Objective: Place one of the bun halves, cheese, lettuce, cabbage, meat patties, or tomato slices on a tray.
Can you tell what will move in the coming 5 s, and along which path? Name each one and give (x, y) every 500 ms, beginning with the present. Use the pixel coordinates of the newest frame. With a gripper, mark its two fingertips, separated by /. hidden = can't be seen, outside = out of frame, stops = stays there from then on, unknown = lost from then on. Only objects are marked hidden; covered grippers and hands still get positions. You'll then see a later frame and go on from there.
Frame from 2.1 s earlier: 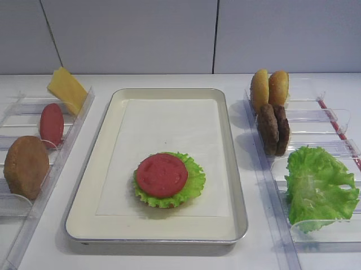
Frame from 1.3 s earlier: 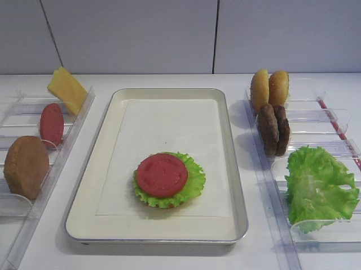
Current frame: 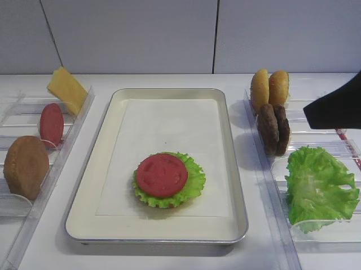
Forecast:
robot's right gripper: (317, 109)/(347, 94) (303, 81)/(336, 73) (247, 104)/(280, 94) (237, 108)/(270, 104) (234, 103)/(263, 101) (233, 103)/(261, 102) (234, 102)/(263, 101) (238, 101)/(267, 100) (240, 103)/(270, 103) (240, 107)/(269, 107) (242, 114)/(268, 114)

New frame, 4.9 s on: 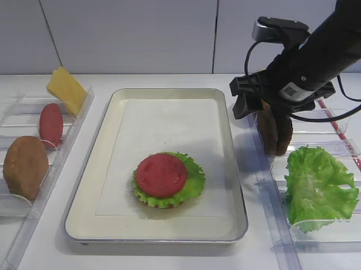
brown meat patty: (268, 129) (267, 129) (270, 127) (272, 125) (261, 124) (234, 125) (196, 133) (169, 133) (161, 155) (157, 163) (159, 167)
robot's right gripper: (239, 114)/(267, 114) (258, 114)/(276, 113) (259, 118)/(273, 118) (262, 118)/(270, 118) (266, 92)/(275, 92) (232, 107)/(240, 108) (205, 111)/(211, 114) (174, 110)/(179, 115) (164, 132)/(169, 136) (163, 140)/(166, 145) (167, 148)/(171, 152)

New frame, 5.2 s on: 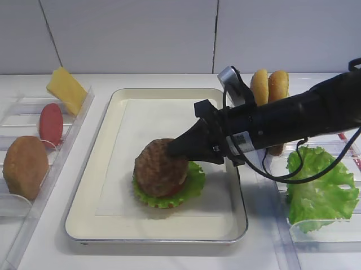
brown meat patty: (161, 168) (164, 170) (166, 173) stops
robot's right gripper: (169, 149)/(173, 153) (167, 148)/(179, 157) (170, 142)/(193, 154) (185, 98)/(213, 99) (253, 97)/(283, 73) (335, 72)/outside outside outside stops

